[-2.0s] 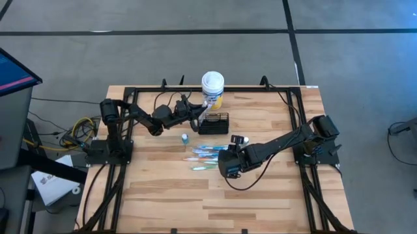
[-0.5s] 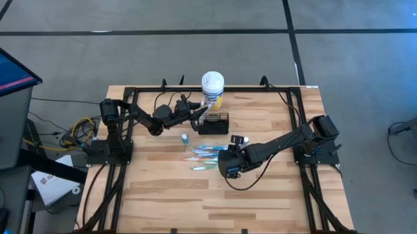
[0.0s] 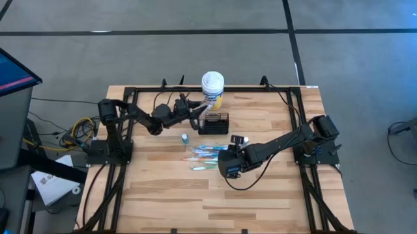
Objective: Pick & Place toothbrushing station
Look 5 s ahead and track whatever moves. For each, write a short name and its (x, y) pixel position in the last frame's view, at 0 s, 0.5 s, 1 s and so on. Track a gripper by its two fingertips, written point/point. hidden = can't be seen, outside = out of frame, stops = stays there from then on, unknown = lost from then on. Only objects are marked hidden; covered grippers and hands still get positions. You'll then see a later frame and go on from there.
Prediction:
robot's left gripper: (205, 102)/(207, 106) (199, 100)/(201, 104) (201, 113)/(202, 118) (205, 141)/(204, 145) (201, 162)/(201, 165) (198, 172)/(198, 176) (198, 170)/(198, 174) (198, 173)/(197, 177) stops
robot's right gripper: (226, 156)/(227, 151) (226, 156)/(227, 151) (226, 156)/(227, 151) (225, 156)/(227, 151) (225, 157)/(226, 152) (224, 159)/(225, 153) (222, 166)/(222, 161) (231, 167)/(231, 161) stops

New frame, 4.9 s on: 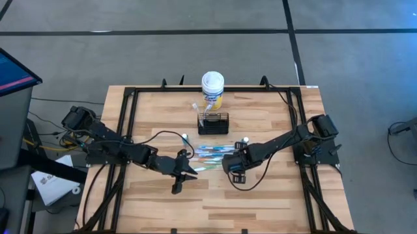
translucent green toothbrush: (218, 162) (217, 165) (216, 167) (217, 165) (214, 165) (208, 165) (202, 165) (196, 169) (191, 173) stops
green and white toothbrush: (207, 168) (208, 174) (208, 181) stops
robot's left gripper: (197, 175)/(197, 178) (198, 175)/(197, 178) (198, 175)/(197, 179) (199, 174)/(199, 177) (206, 163)/(206, 167) (208, 156)/(208, 159) (207, 158)/(207, 159) (206, 162)/(206, 163) (204, 165)/(204, 166) (202, 168)/(201, 169) (201, 169)/(201, 170)
robot's right gripper: (234, 166)/(234, 162) (235, 166)/(235, 165) (235, 163)/(235, 162) (236, 161)/(236, 161) (232, 160)/(232, 159) (228, 156)/(228, 156) (220, 154)/(220, 154) (214, 153)/(214, 152) (207, 157)/(207, 157) stops

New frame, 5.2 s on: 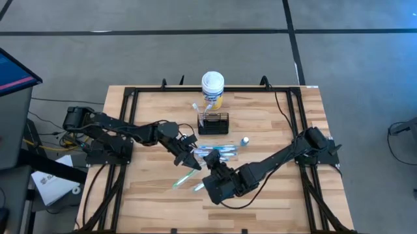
translucent green toothbrush: (188, 175) (192, 172) (197, 162) (198, 147) (197, 130) (192, 123) (196, 116) (200, 116) stops
robot's left gripper: (200, 170)/(200, 170) (202, 167)/(202, 167) (206, 158)/(206, 159) (206, 137)/(206, 137) (199, 123)/(199, 124) (194, 119)/(194, 119) (198, 113)/(198, 114) (201, 110)/(201, 110) (202, 112)/(202, 112) (201, 110)/(201, 110) (203, 114)/(203, 114)
robot's right gripper: (205, 159)/(204, 157) (210, 159)/(209, 152) (221, 154)/(221, 147) (225, 152)/(227, 146) (225, 152)/(227, 146) (225, 152)/(226, 146) (225, 151)/(227, 146) stops

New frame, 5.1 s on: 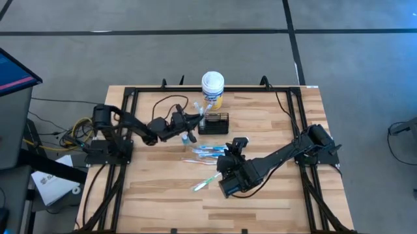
robot's left gripper: (204, 115)/(204, 115) (206, 119)/(206, 119) (206, 119)/(206, 119) (206, 118)/(206, 120) (205, 117)/(207, 121) (204, 118)/(206, 123) (203, 114)/(206, 121) (202, 115)/(206, 122) (203, 117)/(206, 124) (204, 131)/(206, 138) (204, 147)/(205, 155)
robot's right gripper: (225, 148)/(226, 143) (225, 148)/(226, 143) (224, 149)/(226, 144) (224, 149)/(226, 144) (224, 149)/(226, 144) (224, 149)/(225, 144) (224, 149)/(226, 144) (224, 149)/(225, 144) (224, 149)/(225, 144) (224, 154)/(225, 148) (225, 175)/(224, 169)

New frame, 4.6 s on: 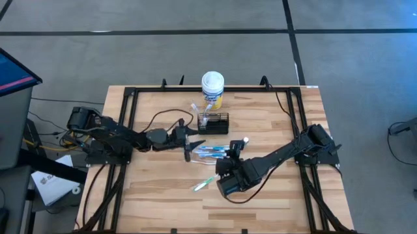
robot's left gripper: (204, 134)/(206, 141) (204, 147)/(205, 155) (204, 153)/(204, 161) stops
robot's right gripper: (224, 156)/(225, 150) (226, 175)/(224, 169) (226, 172)/(225, 166) (226, 173)/(224, 168) (227, 175)/(226, 169) (228, 174)/(227, 170) (231, 173)/(230, 169) (234, 175)/(232, 170) (232, 174)/(232, 172) (232, 174)/(232, 172) (230, 168)/(230, 167)

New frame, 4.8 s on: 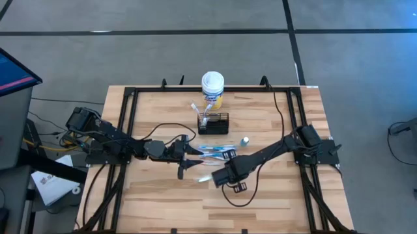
green and white toothbrush: (213, 175) (207, 173) (200, 171) (195, 173) (191, 176) (188, 177) (186, 177) (187, 178) (190, 176) (190, 171) (190, 165)
robot's left gripper: (204, 154)/(203, 161) (204, 157)/(204, 162) (203, 161)/(202, 164) (201, 165)/(200, 166) (200, 168)/(198, 168) (199, 169)/(198, 169) (199, 169)/(197, 170) (198, 170)/(198, 170) (199, 169)/(199, 169) (200, 167)/(200, 167) (195, 158)/(195, 159)
robot's right gripper: (232, 171)/(231, 169) (226, 166)/(225, 165) (219, 159)/(219, 158) (210, 159)/(210, 158) (207, 159)/(207, 159) (203, 160)/(203, 160) (201, 159)/(200, 159) (201, 164)/(199, 162) (205, 167)/(203, 165) (210, 163)/(208, 158) (217, 160)/(217, 154)

